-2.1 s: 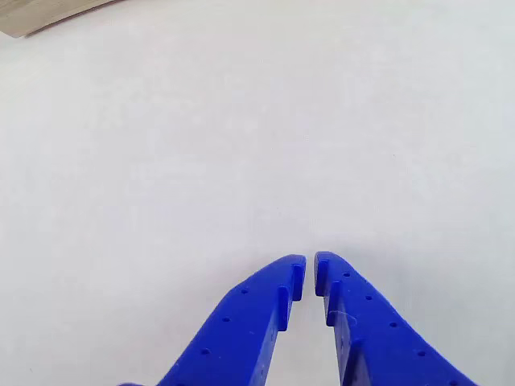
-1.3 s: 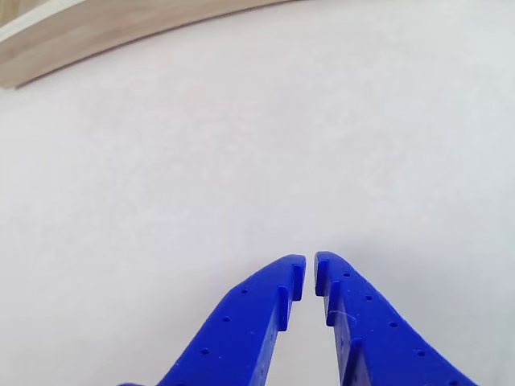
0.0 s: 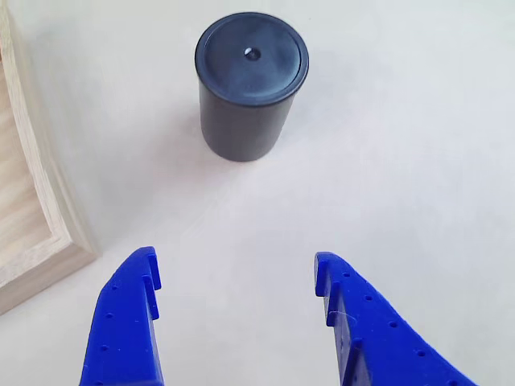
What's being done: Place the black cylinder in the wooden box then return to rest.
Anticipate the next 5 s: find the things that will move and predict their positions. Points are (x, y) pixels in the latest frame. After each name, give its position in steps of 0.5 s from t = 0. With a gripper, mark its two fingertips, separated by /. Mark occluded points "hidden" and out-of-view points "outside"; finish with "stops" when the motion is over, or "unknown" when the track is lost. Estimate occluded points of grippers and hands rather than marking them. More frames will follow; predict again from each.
black cylinder: (250, 85) (262, 155) (220, 175) (204, 197) (213, 232) (219, 248) (223, 260) (227, 271) (250, 284) stops
blue gripper: (149, 250)/(321, 255) (149, 250)/(321, 255) (143, 251)/(321, 255) (142, 251)/(321, 255) (142, 251)/(321, 255) (143, 251)/(321, 255) (145, 250)/(321, 255) (147, 250)/(321, 255) (170, 249)/(325, 255) stops

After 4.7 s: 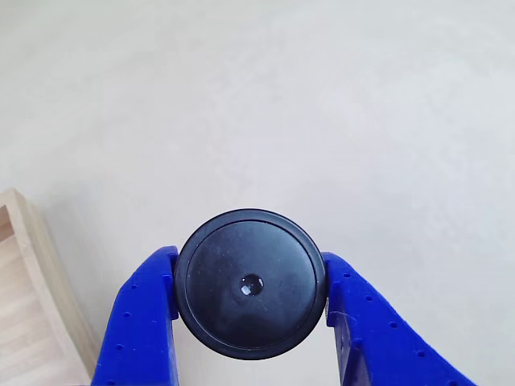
black cylinder: (251, 284) (251, 284) (251, 284) (251, 284) (251, 284) (251, 284) (248, 284) (239, 284) (232, 278) (233, 243) (235, 209)
blue gripper: (172, 249)/(326, 255) (172, 249)/(326, 255) (172, 249)/(326, 255) (172, 249)/(326, 255) (172, 249)/(326, 255) (172, 249)/(326, 255) (167, 250)/(325, 255) (153, 250)/(323, 255) (139, 251)/(321, 255) (124, 253)/(321, 255) (110, 254)/(321, 255)

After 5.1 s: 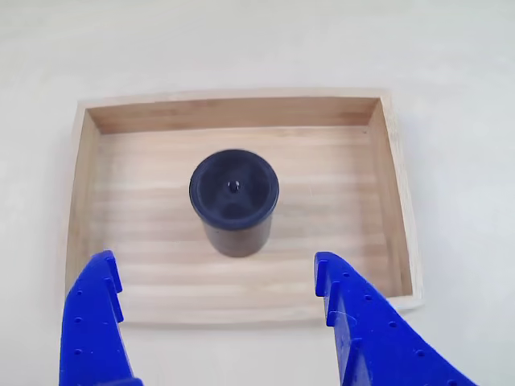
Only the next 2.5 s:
black cylinder: (235, 202) (248, 103) (254, 29) hidden hidden hidden
blue gripper: (107, 254)/(321, 255) (167, 249)/(321, 255) (295, 257)/(321, 255) (297, 258)/(321, 255) stops

